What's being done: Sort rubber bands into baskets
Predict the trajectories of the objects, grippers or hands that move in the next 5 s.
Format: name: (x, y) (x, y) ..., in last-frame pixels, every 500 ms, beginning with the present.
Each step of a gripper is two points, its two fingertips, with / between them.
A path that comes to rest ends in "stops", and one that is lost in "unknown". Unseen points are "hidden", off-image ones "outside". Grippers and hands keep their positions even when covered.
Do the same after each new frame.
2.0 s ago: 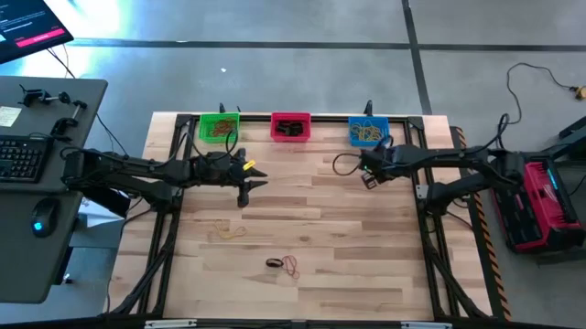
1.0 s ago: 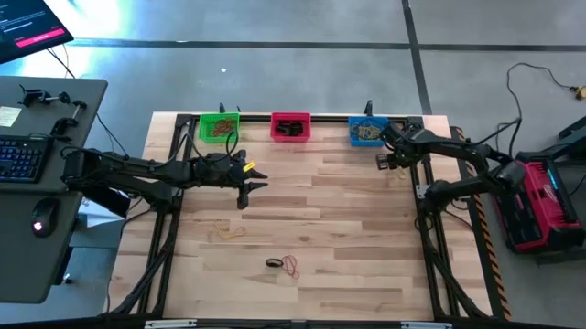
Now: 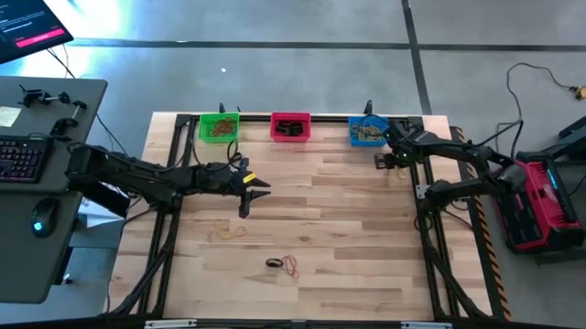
yellow rubber band: (396, 175) hidden hidden hidden (370, 136) (369, 136) hidden (369, 133) stops
robot's left gripper: (271, 186)/(271, 192) (271, 188)/(272, 193) (272, 189)/(272, 194) (272, 189)/(272, 194) (272, 189)/(272, 194) (272, 189)/(272, 194) (271, 205)/(271, 208) (258, 241)/(258, 241) (264, 258)/(262, 266) (268, 256)/(267, 270) (270, 252)/(270, 262)
robot's right gripper: (389, 165)/(396, 165) (388, 165)/(388, 165) (363, 144)/(363, 144) (369, 126)/(369, 126) (371, 128)/(371, 128) (365, 127)/(371, 126) (352, 123)/(353, 122) (338, 144)/(338, 144) (327, 163)/(327, 163) (324, 167)/(324, 167) (324, 167)/(324, 167)

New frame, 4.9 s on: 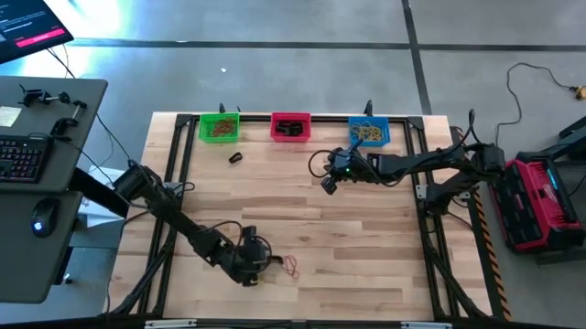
black rubber band: (276, 260) (280, 241) (285, 222) hidden hidden hidden hidden hidden hidden (292, 127) (291, 127)
robot's left gripper: (269, 251)/(269, 263) (271, 255)/(271, 255) (280, 220)/(280, 220) (277, 154)/(277, 154) (272, 127)/(272, 127) (278, 123)/(278, 123) (281, 123)/(281, 123) (284, 125)/(284, 126) (282, 126)/(284, 131) (285, 129)/(287, 135) (273, 159)/(273, 166)

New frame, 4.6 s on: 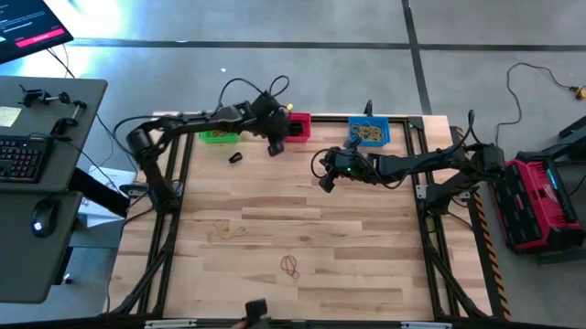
yellow rubber band: (229, 230) (229, 230) (229, 230) hidden hidden hidden hidden hidden (288, 196) (288, 196) (293, 193)
robot's left gripper: (284, 131)/(286, 137) (269, 169)/(269, 176) (239, 211)/(238, 218) (230, 235)/(230, 242) (229, 233)/(230, 243) (228, 237)/(228, 241) (235, 229)/(235, 229) (267, 209)/(267, 209) (285, 193)/(285, 193) stops
robot's right gripper: (320, 161)/(320, 161) (319, 165)/(319, 165) (313, 171)/(313, 171) (313, 172)/(313, 172) (313, 172)/(313, 172) (312, 173)/(312, 173) (309, 178)/(309, 178) (295, 199)/(295, 198) (296, 205)/(297, 196) (296, 196)/(299, 185) (297, 192)/(297, 191)

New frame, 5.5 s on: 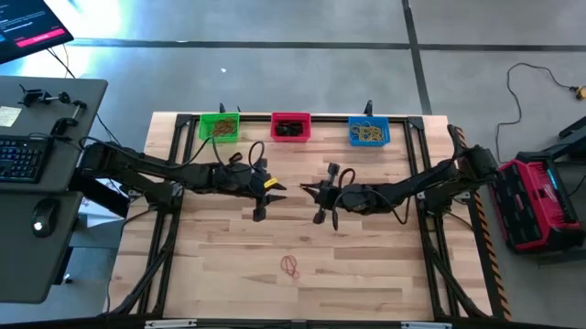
yellow rubber band: (299, 190) hidden hidden hidden hidden (370, 137) (370, 136) hidden hidden (369, 134) (369, 134)
robot's left gripper: (286, 190)/(286, 197) (281, 182)/(282, 191) (282, 180)/(282, 188) (281, 179)/(282, 188) (281, 179)/(282, 188) (281, 179)/(281, 188) (279, 186)/(279, 195) (279, 217)/(277, 221) (272, 246)/(272, 247) (284, 263)/(280, 269) (289, 262)/(285, 267)
robot's right gripper: (300, 185)/(300, 185) (314, 160)/(314, 160) (347, 122)/(347, 122) (373, 114)/(373, 114) (375, 119)/(375, 119) (365, 125)/(366, 125) (361, 126)/(370, 122) (345, 136)/(345, 135) (324, 154)/(324, 154) (321, 158)/(321, 158) (319, 163)/(319, 163)

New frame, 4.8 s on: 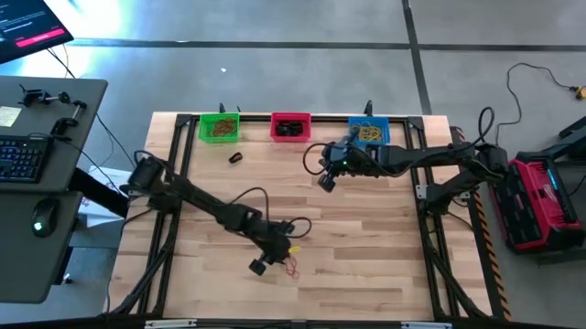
red rubber band: (290, 267) (290, 267) (291, 266) (289, 262) (282, 246) (269, 203) (249, 153) (227, 126) (224, 127) (223, 128) hidden
robot's left gripper: (288, 258)/(284, 264) (290, 260)/(285, 265) (290, 260)/(286, 265) (284, 260)/(284, 260) (277, 246)/(277, 246) (268, 208)/(268, 208) (245, 146)/(245, 146) (220, 117)/(220, 117) (216, 125)/(216, 125) (217, 125)/(219, 128) (230, 129)/(235, 137)
robot's right gripper: (319, 162)/(319, 162) (319, 163)/(319, 163) (319, 163)/(319, 163) (318, 169)/(318, 169) (315, 183)/(315, 183) (311, 187)/(311, 187) stops

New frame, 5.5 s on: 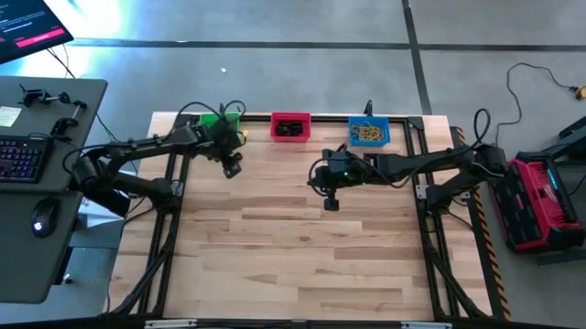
black rubber band: (235, 158) hidden hidden hidden hidden hidden hidden hidden hidden hidden (289, 129)
robot's left gripper: (232, 153)/(237, 161) (229, 154)/(234, 162) (230, 157)/(235, 164) (236, 164)/(236, 165) (254, 151)/(254, 151) (279, 128)/(279, 128) (281, 123)/(281, 123) (280, 123)/(282, 125) (290, 123)/(293, 128) (288, 125)/(290, 130) (296, 128)/(296, 128)
robot's right gripper: (308, 184)/(308, 184) (295, 186)/(295, 186) (295, 187)/(295, 187) (295, 187)/(295, 187) (296, 187)/(296, 187) (298, 185)/(298, 185) (301, 185)/(301, 185) (301, 185)/(301, 185) (300, 182)/(300, 182) (301, 182)/(301, 182) (309, 181)/(309, 181)

